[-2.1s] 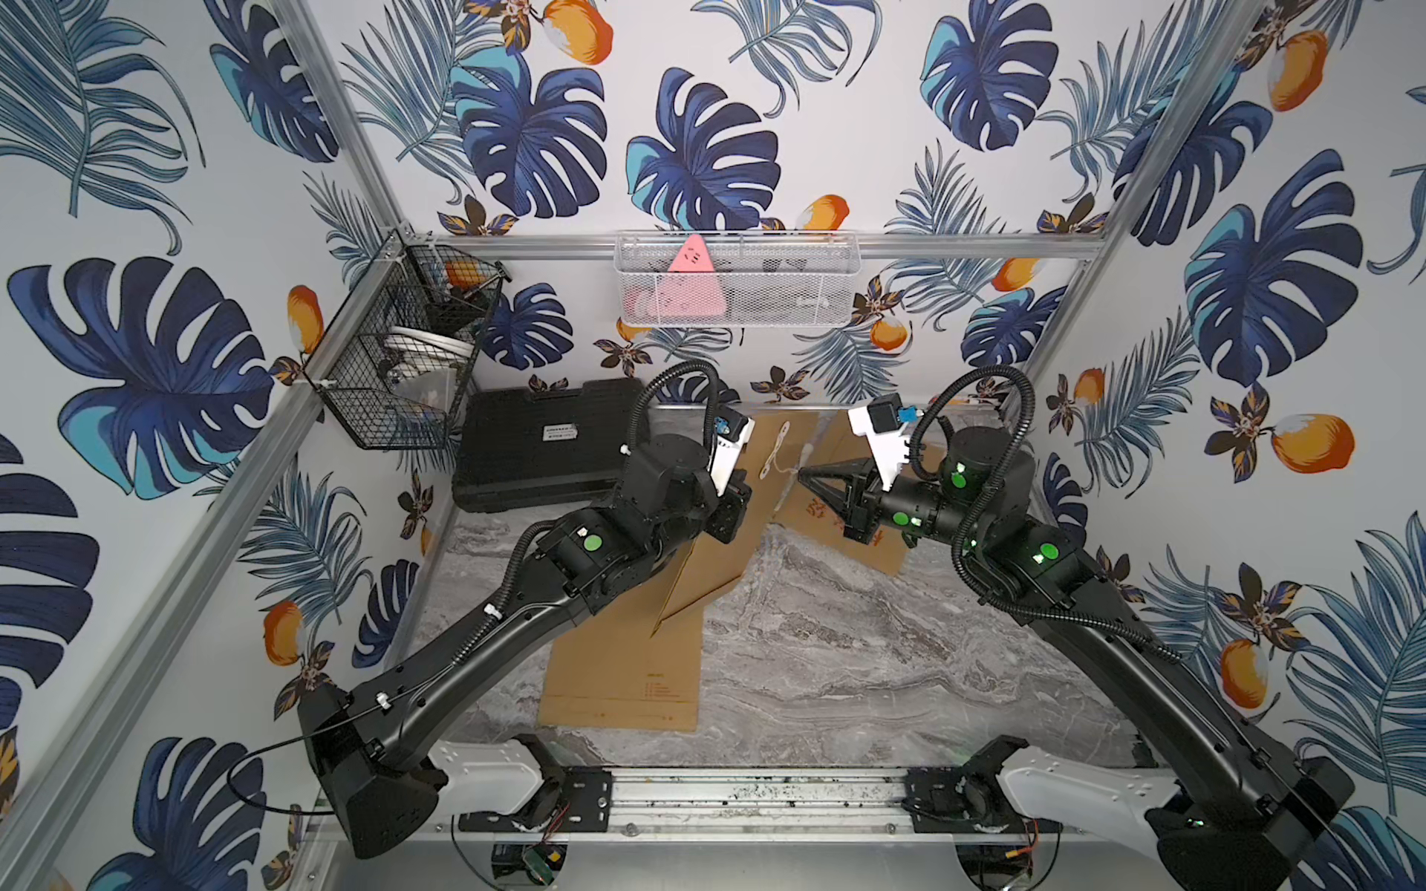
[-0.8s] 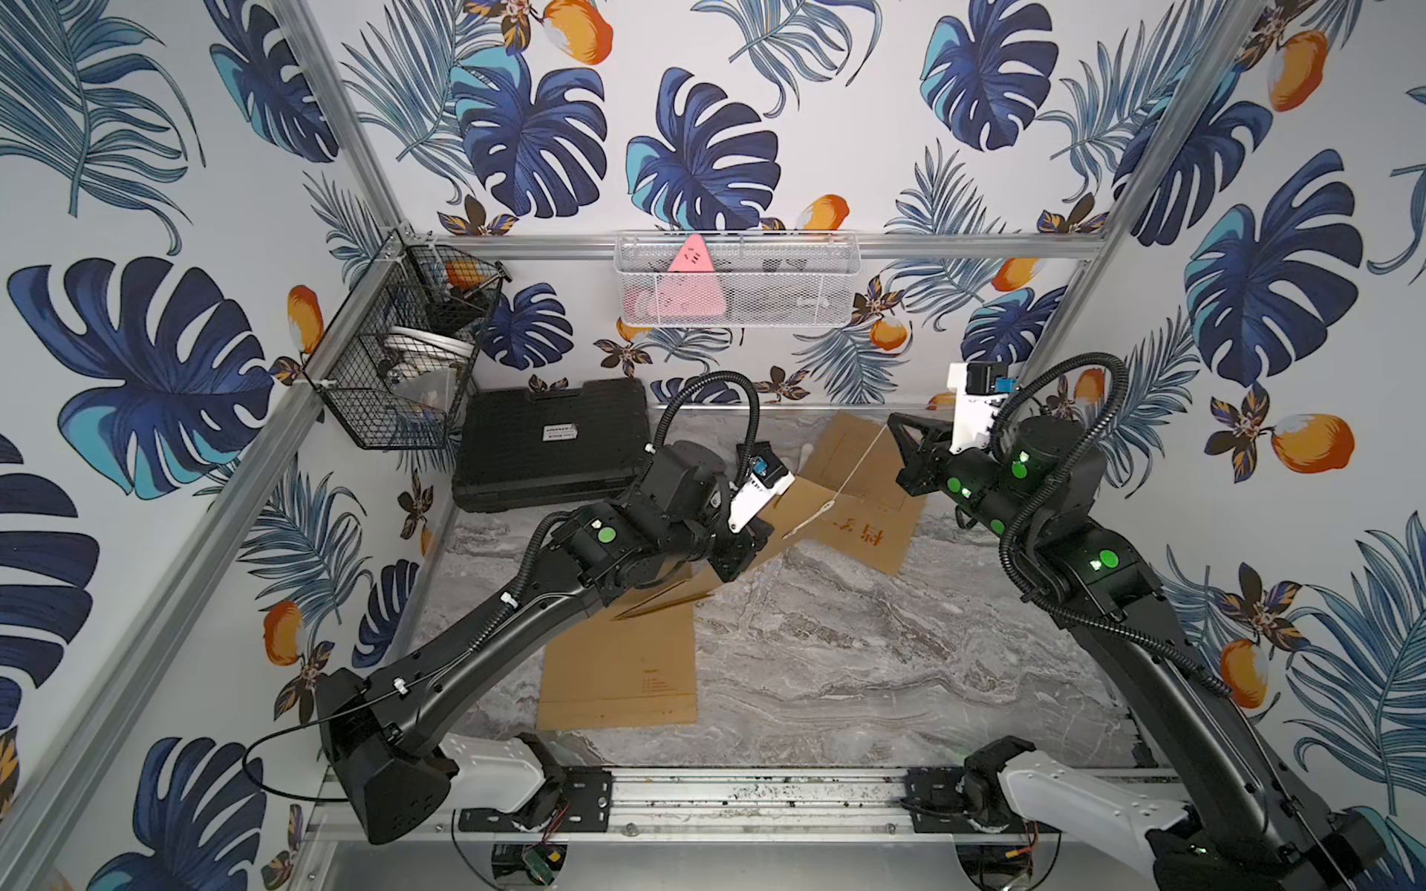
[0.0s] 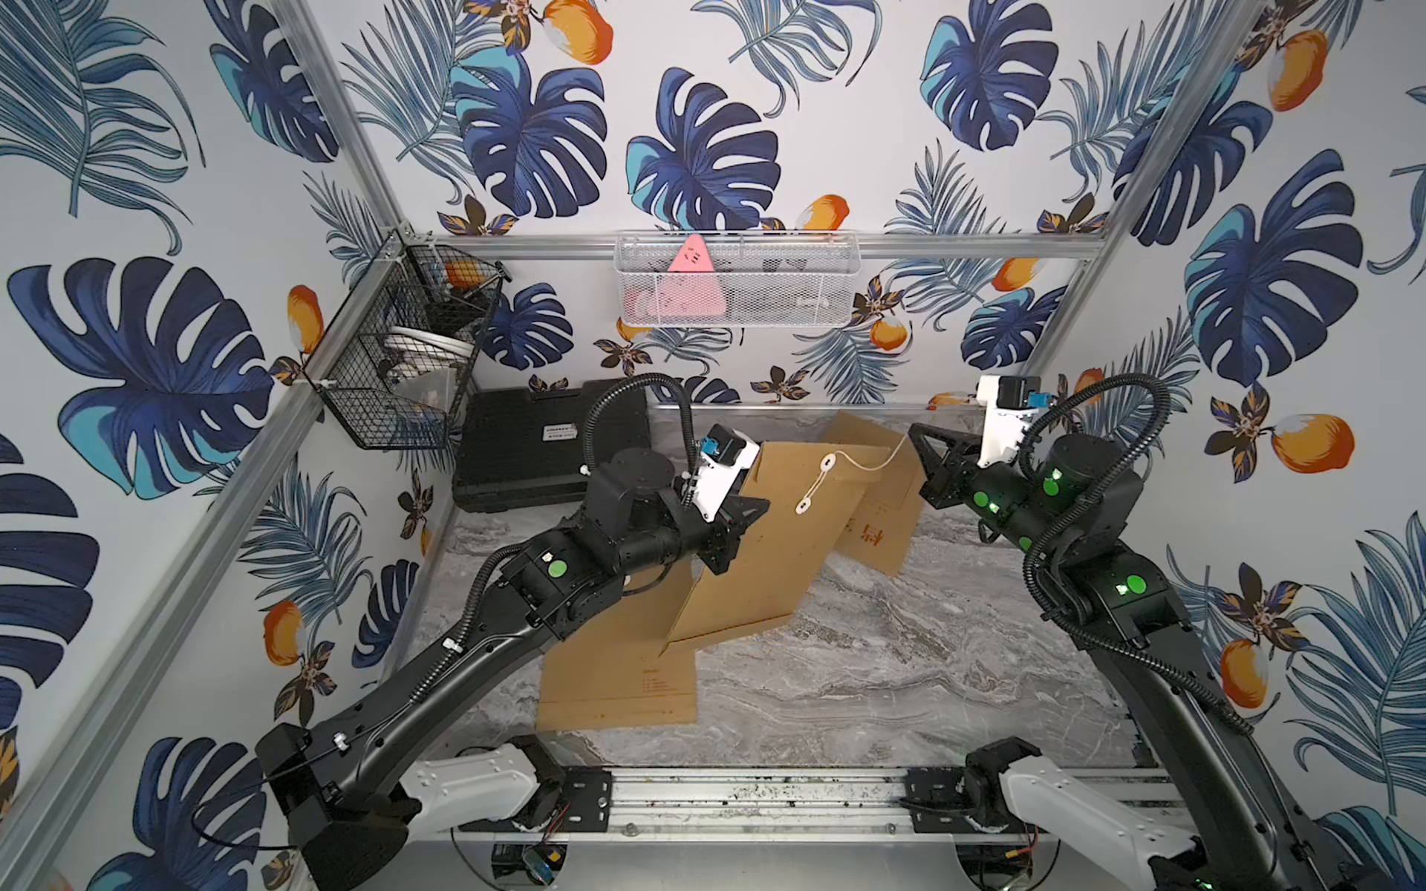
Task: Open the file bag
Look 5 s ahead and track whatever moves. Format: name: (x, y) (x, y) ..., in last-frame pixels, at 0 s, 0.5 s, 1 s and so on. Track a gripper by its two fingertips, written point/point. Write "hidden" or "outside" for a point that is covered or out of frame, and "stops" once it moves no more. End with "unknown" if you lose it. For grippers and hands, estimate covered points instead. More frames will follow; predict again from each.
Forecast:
brown string-tie file bag: (769, 535) (770, 493) (770, 474) (768, 442) (767, 412) (760, 408) (733, 408) (719, 408) (713, 408) (705, 415) (709, 464)
robot's left gripper: (765, 504)/(767, 505) (750, 458)/(751, 459) (741, 439)/(742, 440) (733, 404)/(735, 405) (735, 374)/(738, 375) (734, 375)/(736, 376) (728, 384)/(731, 384) (710, 380)/(712, 380) (706, 380)/(708, 381) (699, 384)/(702, 385) (692, 444)/(694, 445)
robot's right gripper: (912, 428)/(914, 428) (908, 439)/(910, 439) (902, 450)/(904, 449) (886, 452)/(888, 452) (867, 477)/(868, 477) (844, 492)/(845, 492) (784, 503)/(785, 502) (742, 530)/(743, 529) (729, 550)/(730, 548) (741, 537)/(742, 535) (856, 448)/(859, 447)

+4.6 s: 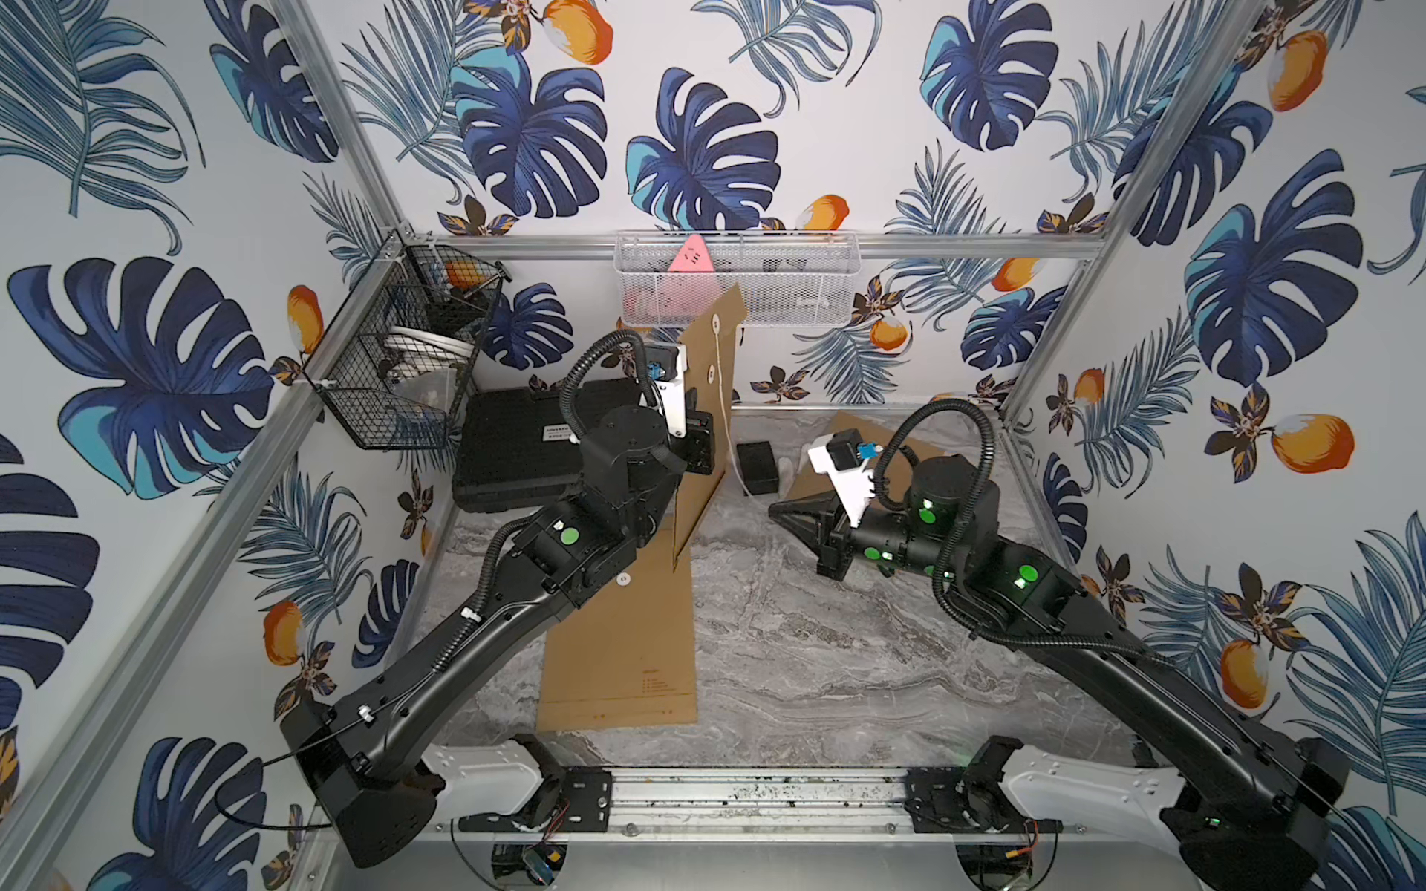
brown string-tie file bag: (702, 419) (712, 480) (725, 531) (762, 555) (793, 573) (816, 579) (798, 521) (783, 461) (788, 428) (799, 437) (803, 456)
robot's left gripper: (693, 392)/(696, 392) (702, 462)/(704, 463) (741, 496)/(743, 497) (771, 523)/(773, 525) (786, 557)/(787, 559) (791, 558)/(792, 560) (782, 518)/(783, 520) (740, 435)/(741, 437) (730, 395)/(732, 397) (737, 414)/(737, 416) (740, 430)/(741, 433)
robot's right gripper: (769, 512)/(770, 511) (881, 426)/(883, 425) (914, 343)/(916, 342) (876, 301)/(879, 300) (868, 321)/(870, 320) (829, 369)/(836, 366) (848, 371)/(888, 369) (927, 371)/(969, 387) (925, 394)/(952, 389) (900, 401)/(904, 370) (910, 385)/(906, 350)

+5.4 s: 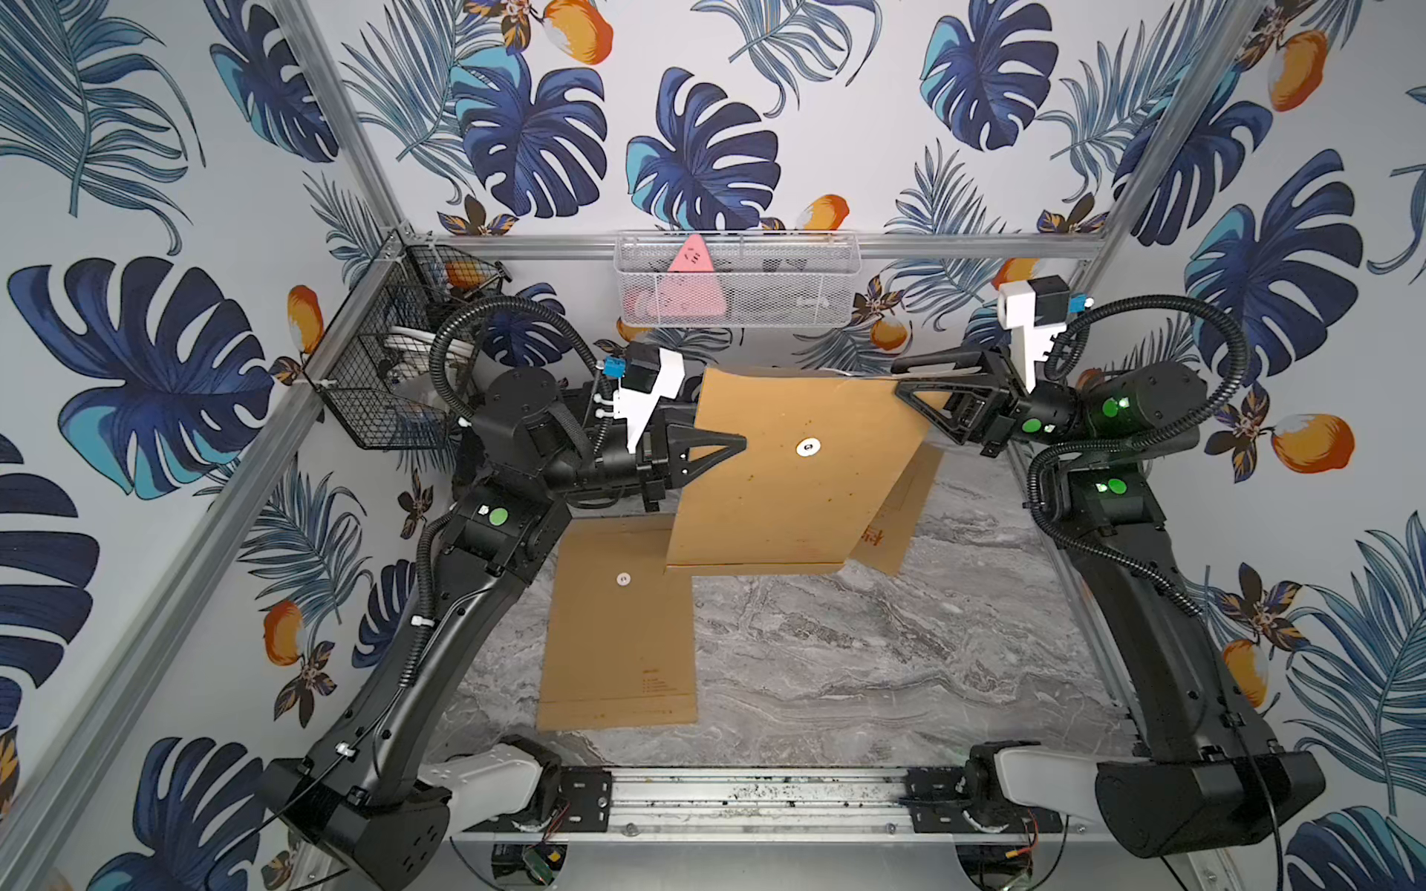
brown string-tie file bag: (793, 468) (809, 454) (820, 432) (804, 452) (768, 519) (723, 557) (703, 603) (717, 631) (723, 624) (712, 619) (702, 621)
robot's left gripper: (743, 439)/(743, 441) (742, 438)/(743, 440) (691, 418)/(731, 452) (644, 501)/(692, 505) (630, 531)/(649, 525) (626, 547)/(627, 546) (624, 540)/(625, 540) stops
robot's right gripper: (899, 385)/(895, 365) (896, 380)/(896, 378) (895, 363)/(896, 361) (834, 404)/(835, 403) (803, 456)/(803, 455) (758, 496)/(759, 494) (743, 548)/(742, 546) (735, 531)/(736, 530) (749, 509)/(750, 509) (735, 518)/(736, 518) (735, 531)/(737, 531)

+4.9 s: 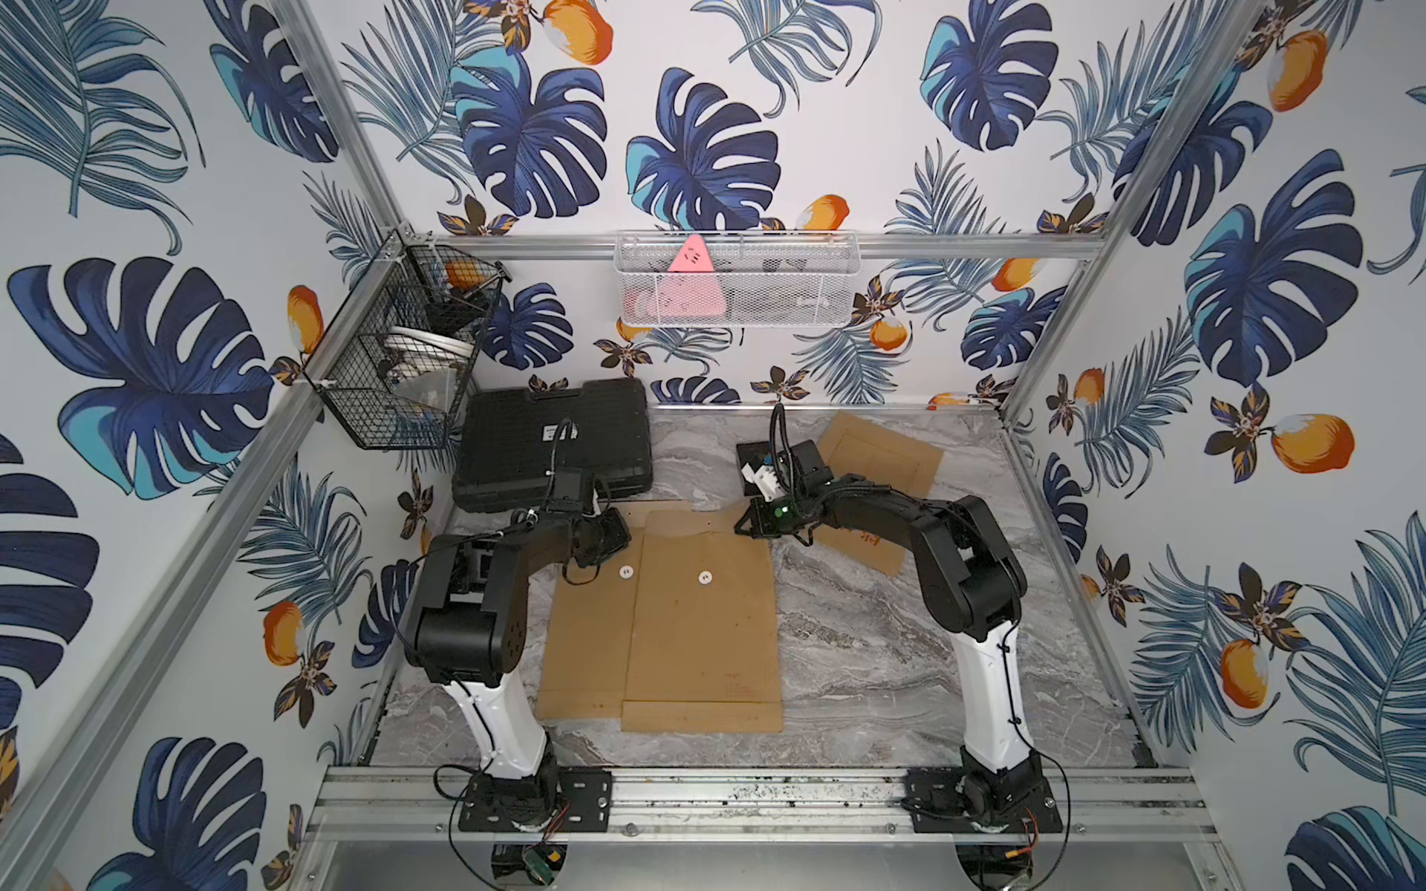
brown file bag with red lettering: (860, 492) (860, 492) (860, 492) (860, 492) (860, 492) (860, 492) (860, 492) (862, 491) (869, 487) (905, 469) (913, 481)
robot's left gripper: (619, 543)/(628, 538) (592, 524)/(636, 502) (669, 523)/(719, 523) (768, 521)/(805, 530) (791, 515)/(827, 527) (788, 518)/(825, 531) (789, 519)/(826, 534) (789, 519)/(826, 535) (788, 517)/(828, 534) (803, 463)/(839, 504) (844, 472)/(861, 513)
robot's right gripper: (735, 529)/(736, 529) (732, 522)/(756, 522) (769, 507)/(811, 510) (869, 509)/(903, 534) (901, 505)/(925, 545) (905, 510)/(923, 553) (900, 499)/(908, 540) (899, 509)/(902, 539) (902, 532)/(902, 535) (934, 475)/(934, 477) (938, 467)/(938, 469)

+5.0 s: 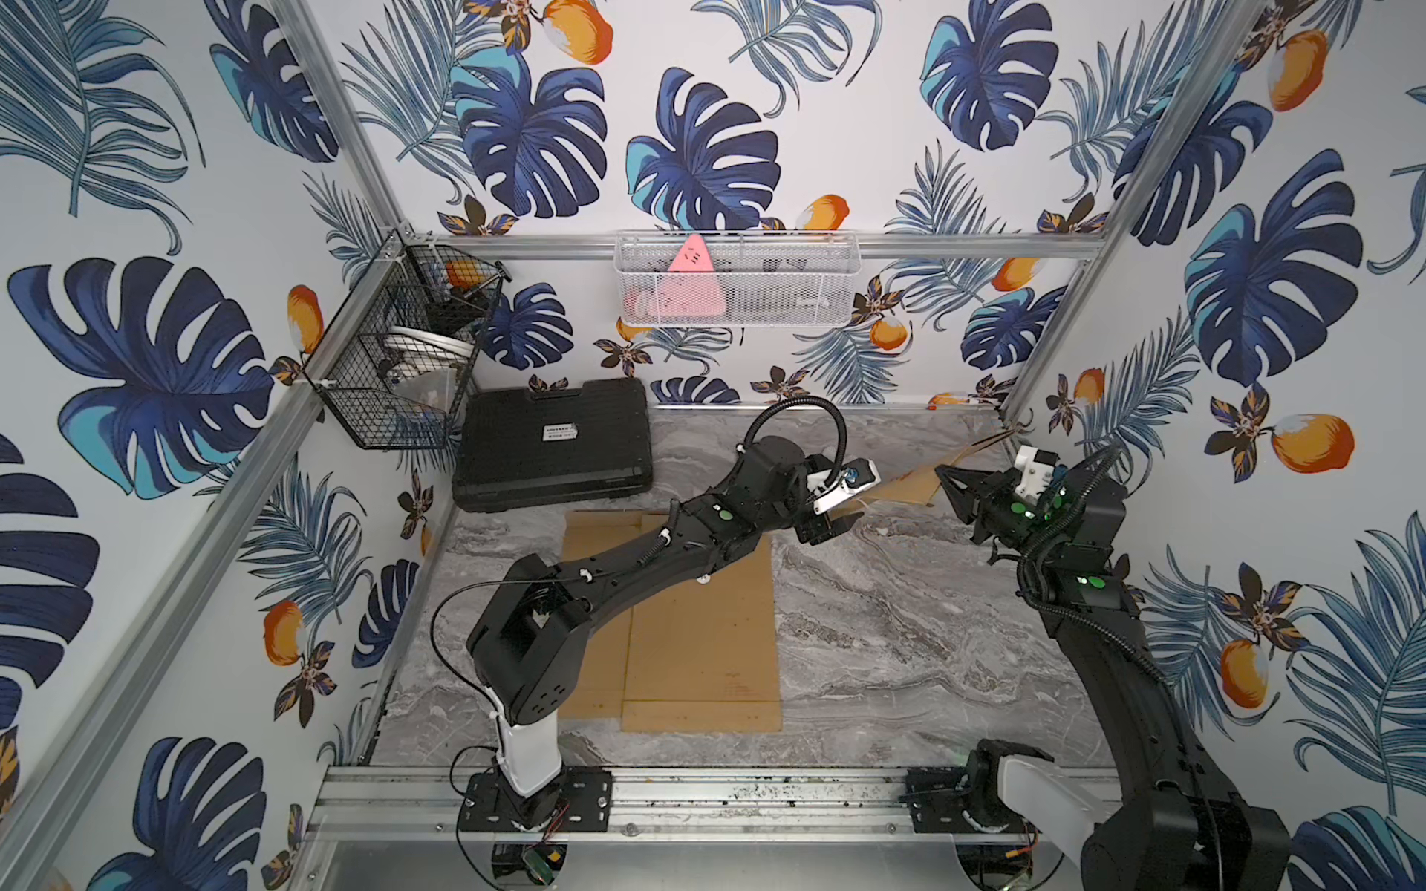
brown file bag with red lettering: (913, 481) (912, 485) (886, 487) (835, 499) (787, 487) (779, 487) (793, 506) (796, 518) (803, 533) (813, 503) (798, 482)
robot's left gripper: (844, 472)/(861, 513) (833, 500)/(840, 516) (821, 495)/(822, 496) (788, 486)/(789, 487) (729, 475)/(730, 477) (727, 471)/(728, 473) (726, 484)/(727, 486) (728, 492)/(729, 493) (711, 478)/(730, 513) (655, 406)/(688, 436) (666, 387)/(681, 432)
robot's right gripper: (938, 467)/(938, 469) (936, 467)/(936, 469) (937, 451)/(933, 476) (911, 432)/(923, 460) (927, 407)/(969, 416) (871, 446)/(904, 404) (837, 478)/(854, 431) (834, 478)/(840, 456) (844, 474)/(845, 471) (858, 449)/(859, 447) (874, 433)/(874, 430)

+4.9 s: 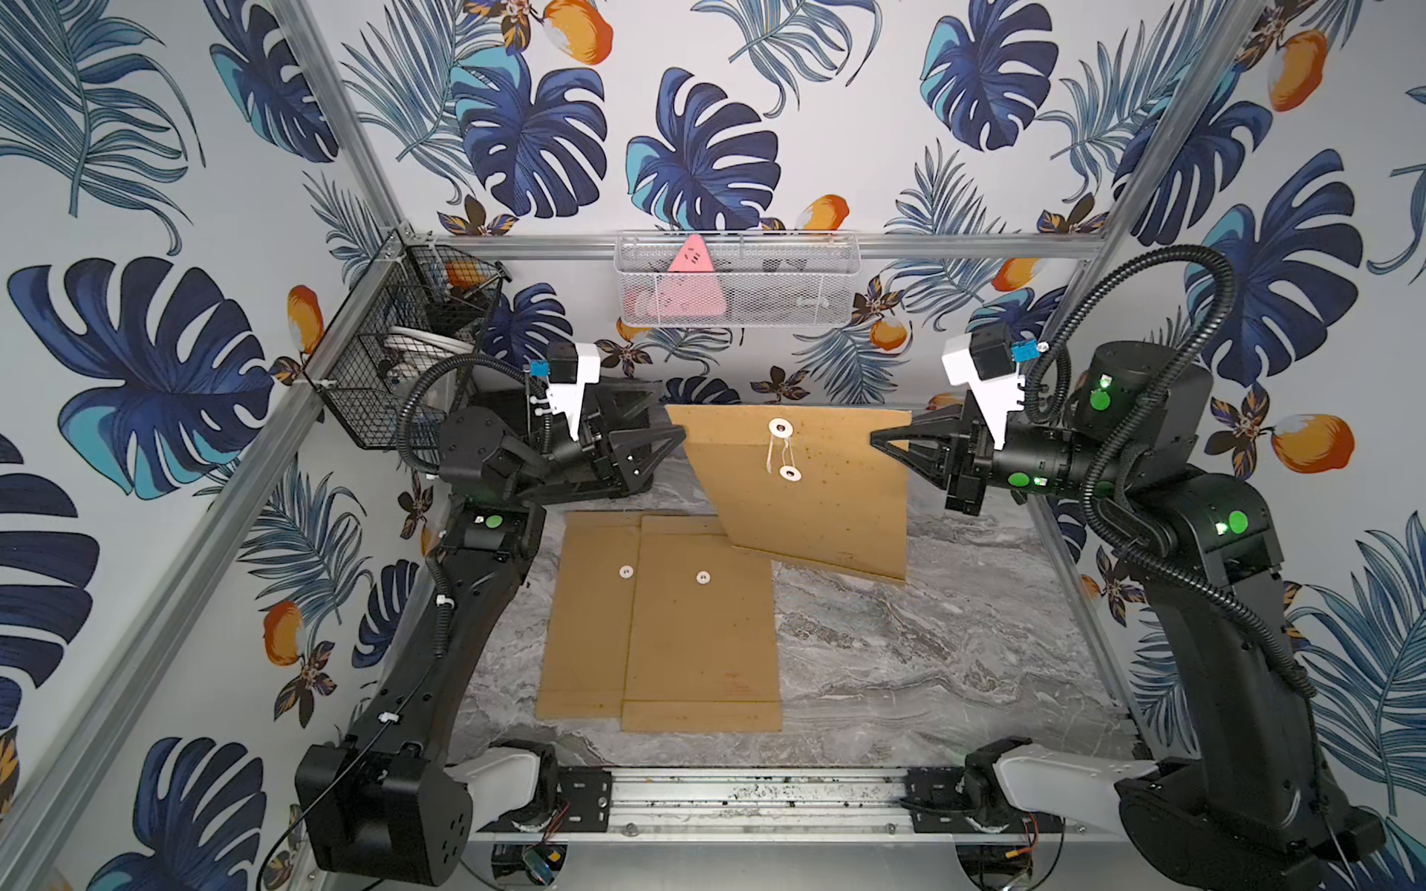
brown file bag with red lettering: (802, 486) (783, 470) (772, 465) (776, 472) (758, 468) (734, 472) (722, 488) (721, 492) (720, 492) (715, 497) (706, 506)
robot's left gripper: (663, 388)/(682, 432) (683, 401)/(681, 438) (692, 421)/(695, 458) (703, 438)/(703, 448) (700, 440)/(701, 443) (708, 458)/(710, 460) (714, 467)/(717, 469) (715, 469)/(717, 471) (715, 470)/(717, 472) (711, 471)/(712, 474) (706, 483)/(708, 486)
robot's right gripper: (872, 437)/(873, 434) (872, 418)/(873, 415) (867, 405)/(868, 402) (874, 403)/(875, 400) (872, 399)/(876, 392) (865, 397)/(904, 385) (774, 442)/(798, 448) (758, 446)/(770, 450) (755, 447)/(759, 449) (760, 447)/(761, 447) (767, 441)/(768, 441)

